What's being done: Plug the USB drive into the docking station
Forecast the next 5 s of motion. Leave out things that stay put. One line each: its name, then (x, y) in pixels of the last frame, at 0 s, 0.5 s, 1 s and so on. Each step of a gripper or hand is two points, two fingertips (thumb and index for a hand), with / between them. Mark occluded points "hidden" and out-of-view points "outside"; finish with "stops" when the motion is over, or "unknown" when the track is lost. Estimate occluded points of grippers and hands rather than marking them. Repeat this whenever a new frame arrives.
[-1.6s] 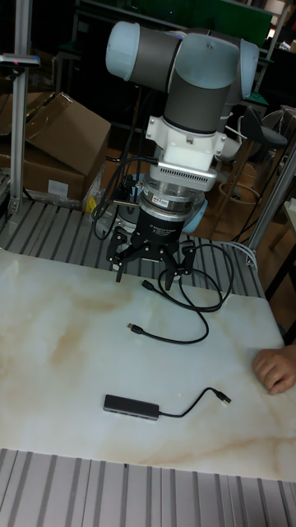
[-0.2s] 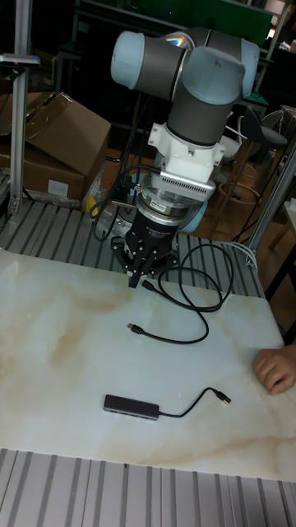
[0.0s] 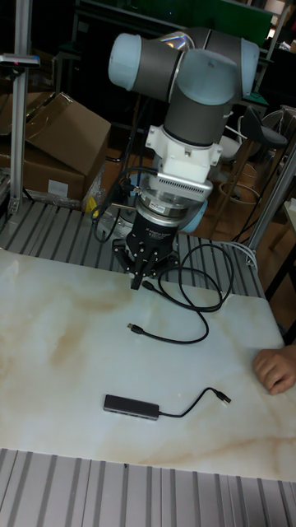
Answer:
black USB extension cable: (187, 299) (187, 299) (187, 299) (187, 299) (187, 299) (187, 299) (187, 299) (190, 297) (196, 295) (198, 296) (196, 298)
black two-finger gripper: (132, 289)/(136, 289) (136, 290)/(140, 291) (139, 291)/(143, 292) (141, 293)/(144, 294) (137, 292)/(141, 293) (132, 290)/(136, 291) (128, 286)/(132, 287) (131, 293)/(135, 294) (137, 310)/(142, 311) (143, 325)/(147, 326) (155, 320)/(160, 321)
human hand: (271, 394)/(269, 389) (271, 394)/(269, 389) (271, 394)/(269, 389) (271, 394)/(269, 389) (271, 393)/(268, 388) (269, 389)/(265, 386) (249, 376)/(239, 367) (207, 351)/(191, 335) (199, 342)/(190, 341) (197, 340)/(190, 344) (199, 344)/(192, 349)

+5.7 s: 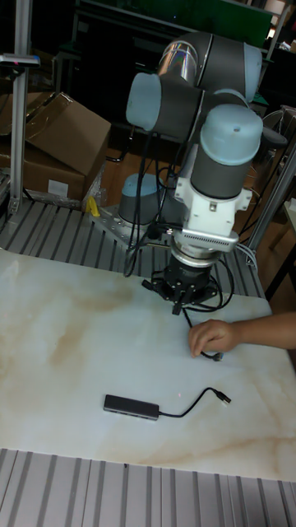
black USB extension cable: (194, 301) (190, 302) (187, 302) (186, 297) (188, 289) (190, 285) (195, 288) (199, 290) (193, 295) (185, 299) (185, 301)
black two-finger gripper: (173, 314)/(178, 315) (165, 323)/(170, 324) (159, 330)/(163, 331) (159, 334)/(165, 335) (155, 339)/(170, 342) (155, 343)/(173, 346) (158, 343)/(176, 347) (162, 344)/(178, 348) (163, 345)/(178, 348) (163, 346)/(177, 349) (164, 347)/(177, 351)
human hand: (203, 350)/(195, 356) (203, 336)/(195, 339) (202, 323)/(194, 324) (199, 312)/(192, 311) (199, 299)/(192, 300) (200, 293)/(194, 295) (203, 296)/(199, 299) (207, 299)/(204, 302) (205, 299)/(201, 300) (203, 300)/(197, 298) (203, 302)/(197, 300)

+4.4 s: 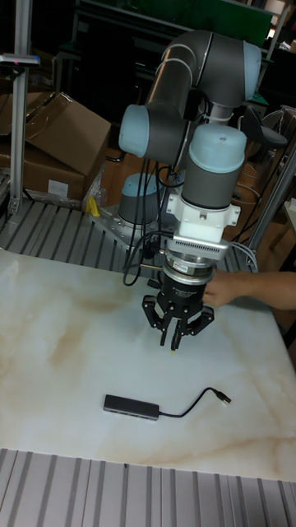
black USB extension cable: (185, 298) (185, 300) (185, 302) (185, 304) (185, 305) (184, 305) (184, 306) (182, 307) (176, 309) (171, 311) (170, 311)
black two-finger gripper: (162, 345)/(177, 349) (164, 347)/(177, 351) (166, 348)/(177, 352) (167, 350)/(177, 353) (165, 351)/(176, 354) (164, 351)/(174, 355) (162, 352)/(171, 355) (154, 353)/(163, 356) (136, 354)/(145, 358) (117, 356)/(127, 359) (116, 358)/(125, 361)
human hand: (203, 299)/(197, 297) (203, 301)/(197, 299) (203, 304)/(198, 301) (203, 306)/(198, 303) (203, 306)/(197, 304) (202, 307)/(197, 305) (202, 309)/(196, 306) (194, 324)/(187, 320) (175, 360)/(167, 355) (156, 397)/(147, 390) (152, 400)/(143, 394)

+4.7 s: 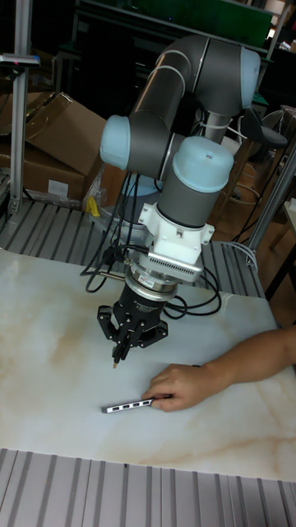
black USB extension cable: (170, 312) (170, 311) (171, 311) (170, 311) (170, 313) (170, 315) (171, 317) (172, 318) stops
dark grey USB docking station: (134, 404) (136, 401) (138, 399) (139, 397) stops
black two-finger gripper: (114, 357)/(123, 360) (117, 358)/(126, 362) (120, 360)/(129, 364) (124, 362)/(133, 366) (129, 365)/(137, 370) (133, 369)/(142, 373) (139, 373)/(147, 378) (140, 376)/(147, 381) (140, 379)/(147, 384) (139, 381)/(146, 386) (138, 382)/(145, 387)
human hand: (152, 404)/(142, 397) (153, 398)/(143, 392) (154, 391)/(144, 387) (155, 388)/(145, 384) (155, 388)/(146, 384) (155, 388)/(146, 383) stops

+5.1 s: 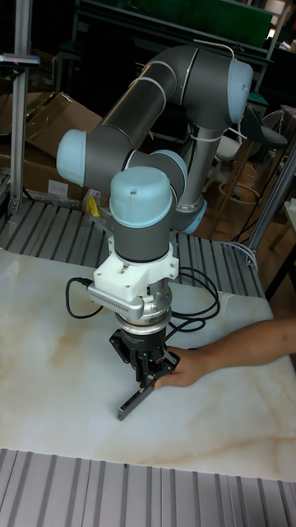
black two-finger gripper: (138, 382)/(145, 387) (138, 383)/(146, 389) (139, 385)/(146, 390) (139, 386)/(147, 391) (141, 387)/(148, 393) (140, 387)/(147, 392) (139, 387)/(146, 392) (139, 387)/(146, 393) (140, 388)/(147, 393) (140, 389)/(147, 394) (140, 390)/(148, 396)

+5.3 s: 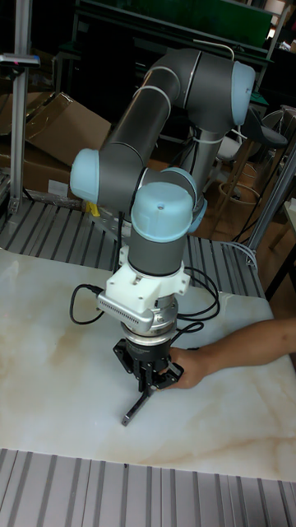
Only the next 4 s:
dark grey USB docking station: (142, 402) (140, 402) (134, 400) (130, 398) (132, 401) stops
black two-finger gripper: (140, 392)/(148, 397) (138, 393)/(146, 398) (125, 384)/(149, 392) (114, 374)/(148, 383) (112, 357)/(130, 362) (110, 338)/(115, 340) (108, 315)/(113, 317) (104, 306)/(109, 307) (100, 307)/(104, 308)
human hand: (157, 389)/(148, 383) (154, 390)/(147, 384) (153, 388)/(147, 381) (157, 385)/(152, 378) (182, 386)/(175, 381) (206, 387)/(198, 385) (227, 391)/(222, 391) (239, 394)/(235, 395) (243, 395)/(239, 397)

